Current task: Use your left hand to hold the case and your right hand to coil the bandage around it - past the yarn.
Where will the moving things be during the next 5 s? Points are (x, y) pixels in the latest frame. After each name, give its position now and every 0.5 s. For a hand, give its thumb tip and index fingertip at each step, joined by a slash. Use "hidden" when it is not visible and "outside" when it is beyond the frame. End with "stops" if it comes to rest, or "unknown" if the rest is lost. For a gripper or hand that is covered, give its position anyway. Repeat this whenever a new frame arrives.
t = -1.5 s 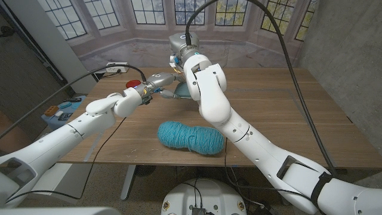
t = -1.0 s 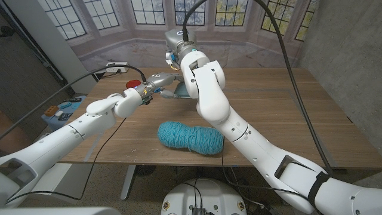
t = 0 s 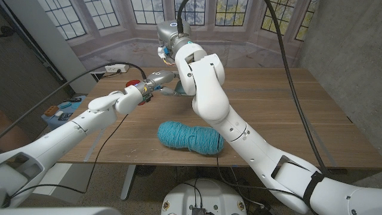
teal case: (187, 88) hidden hidden hidden hidden hidden (195, 81) (195, 80) (196, 79) (197, 78) (199, 78)
left robot hand: (180, 94)/(186, 80) (180, 94)/(187, 79) (181, 93)/(187, 79) (182, 92)/(188, 77) (184, 90)/(190, 75) (185, 88)/(191, 74) (187, 86)/(192, 72) (188, 85)/(193, 71) (188, 84)/(194, 70) stops
right robot hand: (168, 59)/(174, 54) (165, 63)/(171, 58) (162, 67)/(169, 62) (159, 72)/(166, 67) (158, 77)/(166, 73) (157, 83)/(166, 78) (157, 89)/(166, 84) (159, 93)/(167, 88) (160, 97)/(169, 91) (162, 101)/(171, 95) (164, 105)/(172, 99)

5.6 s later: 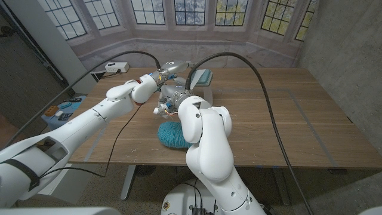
teal case: (201, 77) (201, 75) (202, 73) (203, 72) (204, 69) (204, 66) (204, 64) (204, 62) (204, 61) stops
white bandage: (199, 83) (200, 82) (201, 81) (201, 80) (201, 78) (202, 76) (202, 74) (202, 73) (202, 72) stops
left robot hand: (190, 82)/(196, 67) (191, 81)/(197, 66) (192, 80)/(198, 64) (193, 78)/(199, 63) (193, 76)/(199, 60) (194, 73)/(199, 57) (193, 71)/(199, 55) (192, 70)/(199, 54) (193, 68)/(199, 52) (194, 67)/(200, 50) (194, 66)/(200, 49)
right robot hand: (167, 110)/(175, 104) (168, 113)/(177, 107) (170, 117)/(178, 110) (171, 120)/(180, 113) (174, 118)/(183, 111) (177, 115)/(186, 110) (179, 113)/(188, 108) (181, 110)/(190, 105) (184, 108)/(193, 102) (188, 105)/(197, 100) (194, 102)/(201, 98)

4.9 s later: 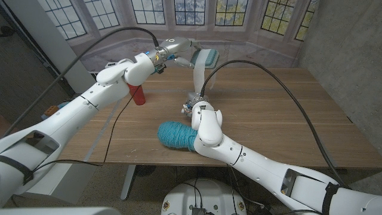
teal case: (205, 58) (204, 57) (204, 57) (204, 57) (204, 58) (205, 59) (205, 60) (204, 63) (203, 67) (203, 70) (203, 73)
left robot hand: (194, 66)/(200, 49) (193, 65)/(200, 48) (193, 65)/(200, 48) (193, 65)/(199, 48) (193, 66)/(199, 49) (195, 67)/(200, 50) (195, 68)/(201, 51) (192, 71)/(199, 55) (192, 75)/(198, 58) (192, 78)/(198, 62) (192, 82)/(198, 65)
right robot hand: (193, 103)/(200, 98) (199, 100)/(205, 96) (201, 99)/(207, 95) (203, 97)/(209, 93) (204, 95)/(211, 91) (207, 92)/(214, 88) (209, 90)/(215, 86) (211, 87)/(217, 83) (212, 82)/(217, 78) (213, 76)/(217, 73) (214, 71)/(218, 67)

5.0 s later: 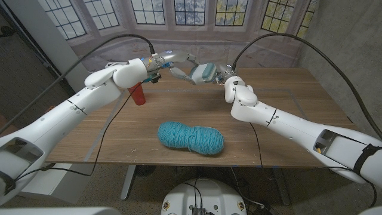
teal case: (203, 73) (203, 76) (202, 79) (201, 82) (200, 85) (200, 88) (200, 90) (200, 92) (200, 93) (202, 93) (204, 92)
left robot hand: (192, 82)/(198, 65) (193, 84)/(198, 68) (192, 86)/(198, 70) (192, 89)/(197, 73) (191, 92)/(197, 76) (190, 94)/(196, 79) (190, 97)/(196, 81) (190, 99)/(196, 83) (190, 99)/(197, 84) (193, 98)/(199, 83) (196, 97)/(201, 82)
right robot hand: (214, 71)/(218, 67) (213, 67)/(217, 64) (212, 64)/(216, 61) (211, 62)/(215, 59) (209, 60)/(213, 57) (207, 59)/(211, 55) (205, 57)/(210, 53) (204, 54)/(209, 50) (203, 51)/(208, 47) stops

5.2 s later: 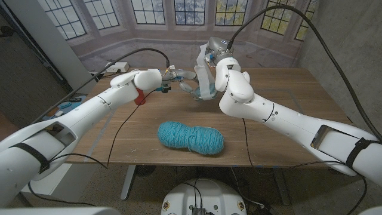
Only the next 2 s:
right robot hand: (202, 50)/(207, 45) (201, 49)/(205, 45) (199, 51)/(204, 47) (198, 55)/(203, 51) (197, 59)/(202, 55)

